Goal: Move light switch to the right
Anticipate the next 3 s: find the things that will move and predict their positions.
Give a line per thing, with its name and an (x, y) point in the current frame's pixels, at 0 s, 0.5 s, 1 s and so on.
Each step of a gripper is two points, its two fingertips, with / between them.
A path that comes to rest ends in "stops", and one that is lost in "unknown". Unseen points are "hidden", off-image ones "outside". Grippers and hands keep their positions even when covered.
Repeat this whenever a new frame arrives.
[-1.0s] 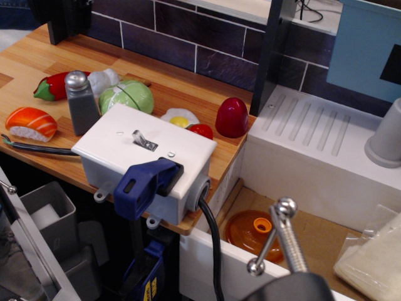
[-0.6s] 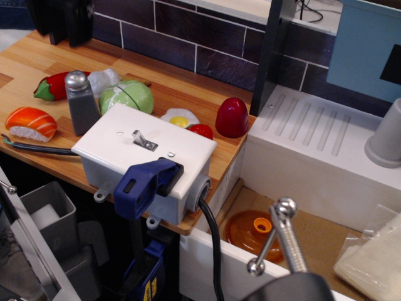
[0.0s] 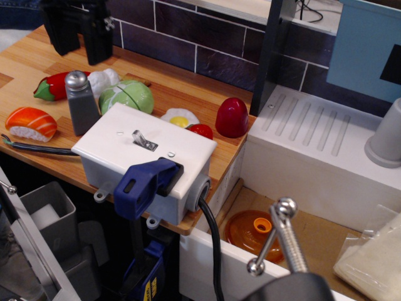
small gray light switch toggle: (139, 138) (139, 138) (139, 138) (141, 138) (151, 142) stops
black robot gripper: (62, 53)/(95, 63) (94, 103)/(132, 113) (122, 139)/(165, 150) (130, 144)/(174, 155) (146, 140)/(191, 152) (148, 139)/(192, 151) (149, 137)/(194, 150)

